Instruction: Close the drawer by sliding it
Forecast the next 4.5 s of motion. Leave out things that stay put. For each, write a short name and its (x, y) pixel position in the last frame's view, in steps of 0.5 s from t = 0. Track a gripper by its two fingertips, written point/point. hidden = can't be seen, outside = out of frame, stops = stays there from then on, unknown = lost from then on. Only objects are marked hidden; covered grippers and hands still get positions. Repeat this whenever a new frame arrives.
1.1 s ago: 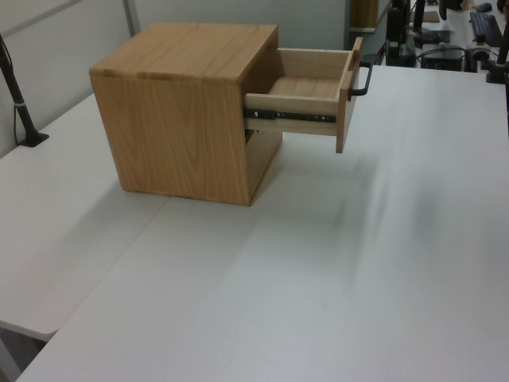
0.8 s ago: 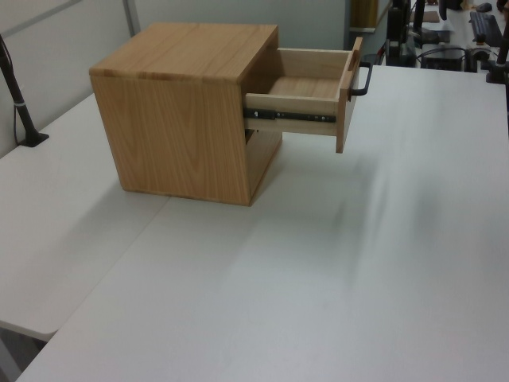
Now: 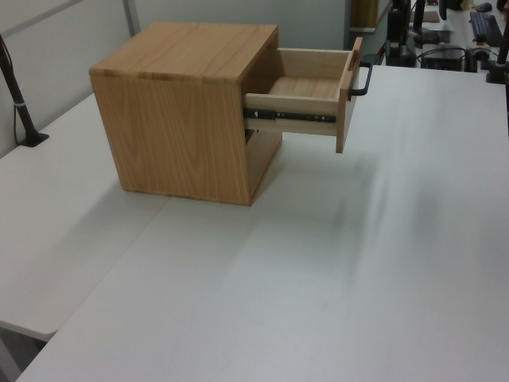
wooden drawer with black handle: (306, 92) (306, 92) (306, 92) (288, 90) (263, 89) (240, 87) (229, 87) (224, 86) stops
gripper: (401, 45)/(395, 58) (397, 57)/(397, 58) (381, 72)/(381, 72) (355, 88)/(355, 88) (324, 85)/(324, 85) (293, 85)/(293, 85) (284, 81)/(284, 81) (279, 78)/(279, 78) (286, 77)/(286, 77) (367, 61)/(361, 69)

